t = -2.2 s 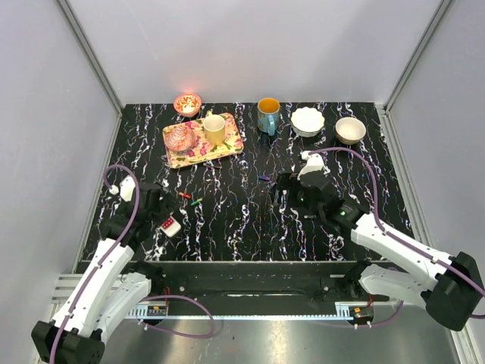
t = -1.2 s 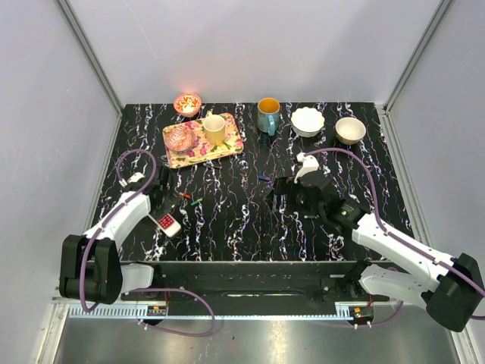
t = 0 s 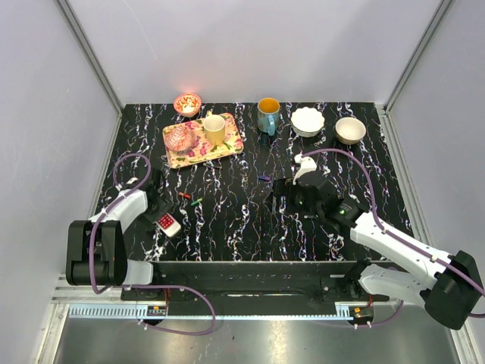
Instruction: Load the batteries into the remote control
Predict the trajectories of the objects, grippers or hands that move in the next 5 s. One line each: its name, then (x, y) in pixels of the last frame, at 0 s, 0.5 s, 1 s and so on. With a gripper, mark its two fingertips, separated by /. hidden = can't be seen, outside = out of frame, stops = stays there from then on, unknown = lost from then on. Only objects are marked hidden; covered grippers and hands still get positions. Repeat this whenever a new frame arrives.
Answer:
white remote control: (164, 221) (177, 199) (209, 171) (231, 162) (241, 162) (243, 166) (256, 168) (268, 171) stops
left gripper: (167, 212)/(154, 224) (180, 192)/(170, 200) (212, 166)/(205, 171) (233, 158)/(228, 161) (242, 158)/(237, 161) (244, 160)/(239, 163) (244, 159)/(235, 167) (260, 165)/(249, 175) (274, 170)/(266, 176) stops
right gripper: (265, 198)/(273, 213) (263, 192)/(272, 209) (256, 185)/(264, 196) (248, 181)/(256, 188) (243, 180)/(249, 185) (244, 183)/(250, 188) (256, 185)/(264, 190) (268, 185)/(277, 190) (270, 187)/(278, 192) stops

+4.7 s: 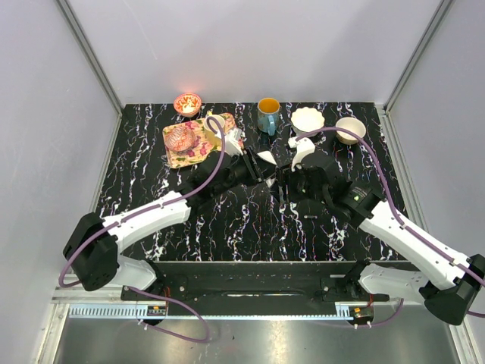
white remote control: (270, 172) (268, 176) (239, 179) (233, 180) (227, 177) (227, 177) (226, 176) (226, 175) (227, 177) (228, 178) (223, 177)
white battery cover: hidden (271, 196) (248, 195) (245, 194) (239, 190) (239, 190) (239, 190) (239, 190) (240, 191) (242, 193) (244, 194)
left gripper: (277, 166)/(268, 172) (276, 170)/(267, 176) (246, 174)/(238, 182) (240, 172)/(231, 183) (233, 169)/(224, 182) (233, 169)/(224, 182) (233, 169)/(223, 182) (233, 168)/(223, 181) (233, 169)/(224, 182) (234, 170)/(224, 183) (229, 168)/(220, 182)
right gripper: (270, 187)/(278, 191) (268, 192)/(278, 197) (270, 192)/(281, 206) (249, 195)/(259, 206) (237, 186)/(245, 192) (239, 184)/(244, 190) (237, 185)/(242, 189) (237, 185)/(242, 189) (239, 187)/(244, 191) (241, 189)/(245, 193) (244, 190)/(249, 195)

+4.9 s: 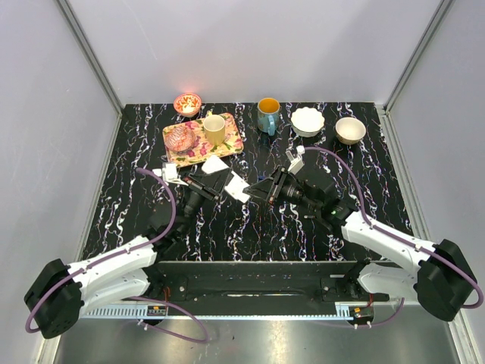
white remote control: (226, 178) (211, 176) (206, 186) (204, 191) (205, 193) (201, 194) (207, 200) (213, 205) stops
white battery cover: (242, 194) (258, 197) (282, 202) (283, 193) (283, 194) (283, 194) hidden hidden (283, 194) stops
left gripper: (231, 169)/(222, 182) (215, 167)/(207, 183) (211, 178)/(202, 193) (209, 182)/(200, 198) (209, 183)/(201, 199) (206, 186)/(197, 201) (213, 192)/(203, 204) (220, 199)/(208, 207) stops
right gripper: (242, 190)/(247, 194) (256, 194)/(261, 198) (280, 197)/(285, 203) (281, 189)/(287, 195) (279, 188)/(289, 198) (289, 185)/(297, 197) (278, 185)/(284, 200) (264, 184)/(268, 202) (262, 176)/(266, 192) (284, 160)/(287, 174) (272, 169)/(275, 182)

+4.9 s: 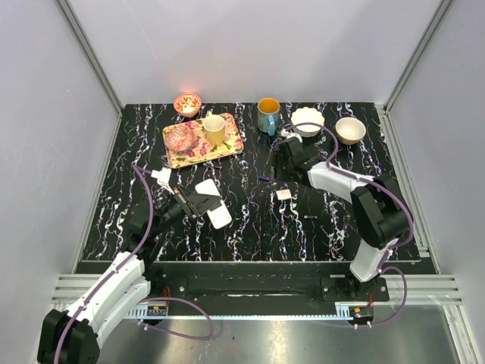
white remote control: (214, 204) (214, 205) (214, 206) (214, 206) (214, 207) (214, 207) (214, 208) (214, 209) (215, 208) (224, 196) (233, 194)
left gripper: (221, 197)/(208, 206) (221, 199)/(208, 208) (221, 199)/(208, 209) (221, 200)/(208, 209) (221, 201)/(208, 209) (221, 201)/(208, 209) (221, 202)/(208, 210) (221, 202)/(208, 211) (223, 202)/(210, 210) (233, 192)/(220, 197) (243, 187)/(229, 191)
right gripper: (273, 168)/(276, 182) (264, 170)/(268, 183) (258, 172)/(263, 184) (256, 175)/(262, 185) (257, 177)/(264, 184) (258, 177)/(264, 184) (259, 177)/(264, 182) (260, 176)/(264, 181) (266, 181)/(271, 186) (267, 179)/(271, 184) (252, 192)/(256, 197)

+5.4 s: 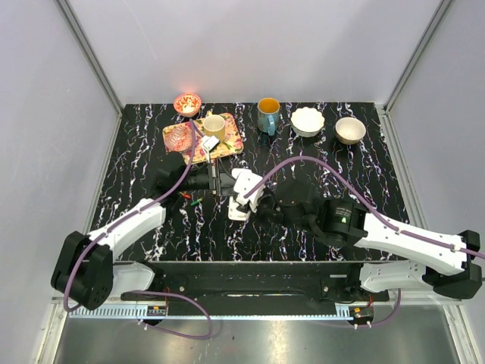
white remote control: (239, 195) (240, 198) (241, 199) stops
left gripper: (249, 186)/(233, 189) (249, 190)/(234, 191) (251, 193)/(235, 193) (252, 195)/(236, 194) stops
right gripper: (238, 208)/(242, 212) (236, 216)/(241, 220) (238, 221)/(242, 224) stops

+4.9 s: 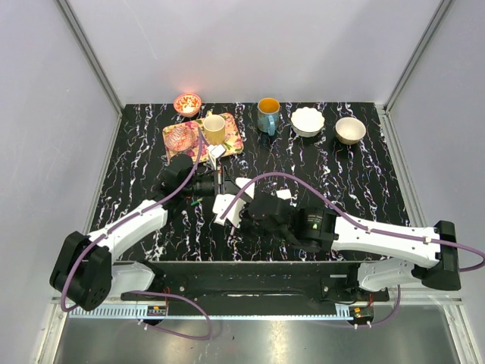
white remote control: (242, 203) (242, 203) (242, 202) (242, 202) (242, 202) (242, 202) (242, 202) (243, 201) (243, 201) (243, 198) (242, 192)
left gripper: (252, 198)/(236, 196) (252, 197)/(236, 196) (252, 196)/(236, 195) (252, 196)/(236, 195) (252, 196)/(236, 195) (252, 196)/(236, 195) (252, 196)/(236, 195) (253, 196)/(236, 195) (253, 195)/(237, 195) (253, 192)/(238, 194) (252, 186)/(237, 190)
right gripper: (236, 221)/(240, 225) (234, 221)/(239, 225) (234, 221)/(239, 224) (234, 220)/(239, 224) (234, 220)/(239, 224) (234, 220)/(239, 224) (234, 220)/(239, 224) (233, 221)/(239, 226) (240, 207)/(249, 220) (247, 194)/(260, 213) (239, 205)/(254, 221)

